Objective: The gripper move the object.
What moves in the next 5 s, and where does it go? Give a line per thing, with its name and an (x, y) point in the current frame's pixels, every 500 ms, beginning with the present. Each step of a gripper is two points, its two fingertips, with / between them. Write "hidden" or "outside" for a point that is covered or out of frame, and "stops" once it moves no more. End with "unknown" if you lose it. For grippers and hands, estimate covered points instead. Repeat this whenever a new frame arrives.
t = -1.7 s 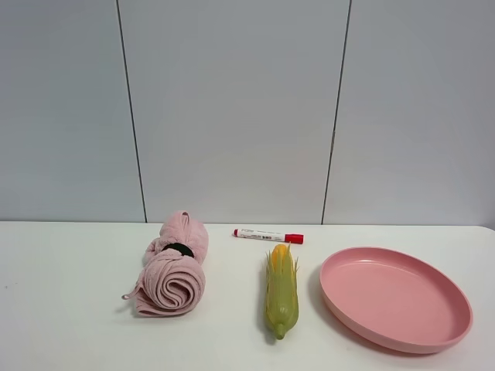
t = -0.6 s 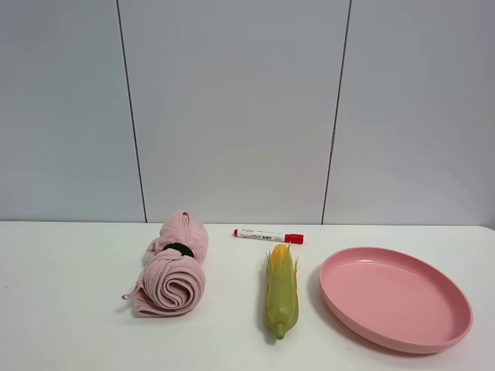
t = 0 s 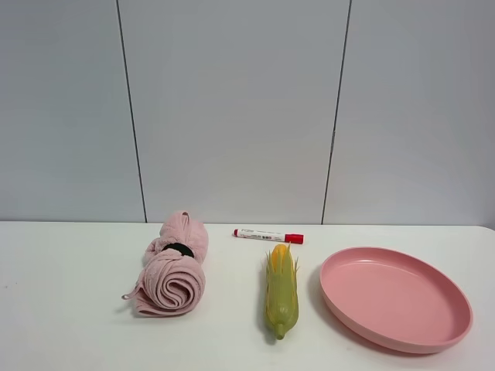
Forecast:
corn cob with green husk: (282, 291) (282, 291) (282, 291) (282, 291) (282, 291) (282, 291) (282, 291) (282, 291) (280, 292) (279, 288) (295, 231)
black robot gripper: outside outside outside (352, 148)/(355, 145) (266, 223)/(299, 220) (260, 260)/(326, 260) (245, 269)/(307, 272) (244, 279)/(303, 281) (248, 288)/(300, 289) (255, 290)/(294, 287) (273, 238)/(303, 229)

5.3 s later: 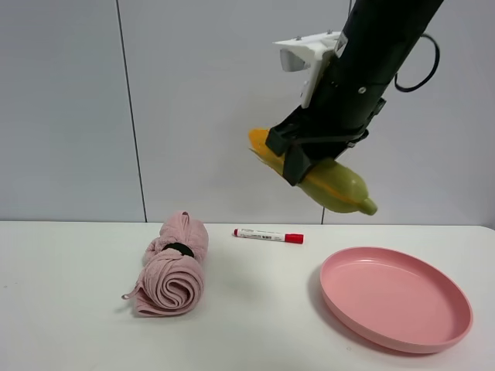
corn cob with green husk: (313, 172) (350, 196) (365, 245) (406, 204) (375, 208) (367, 209) (363, 213) (354, 223) (357, 230) (357, 234) (357, 235)
black robot gripper: (290, 182)/(315, 172) (327, 215)/(348, 198) (347, 266)/(362, 245) (413, 232)/(400, 218) (401, 242)/(376, 223) (389, 243)/(368, 223) (382, 248)/(364, 227) (372, 258)/(354, 237) (376, 263)/(358, 241) (376, 242)/(358, 225) (398, 163)/(392, 150)

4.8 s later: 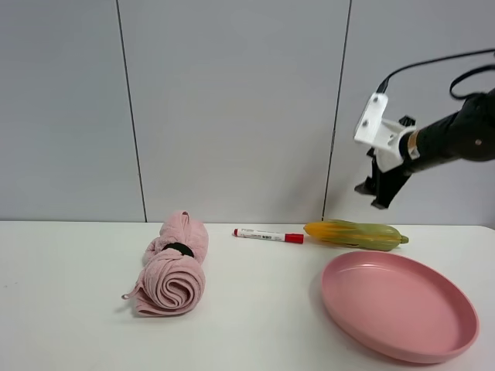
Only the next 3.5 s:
black robot gripper: (379, 207)/(361, 192) (425, 100)/(435, 93) outside outside outside outside outside outside

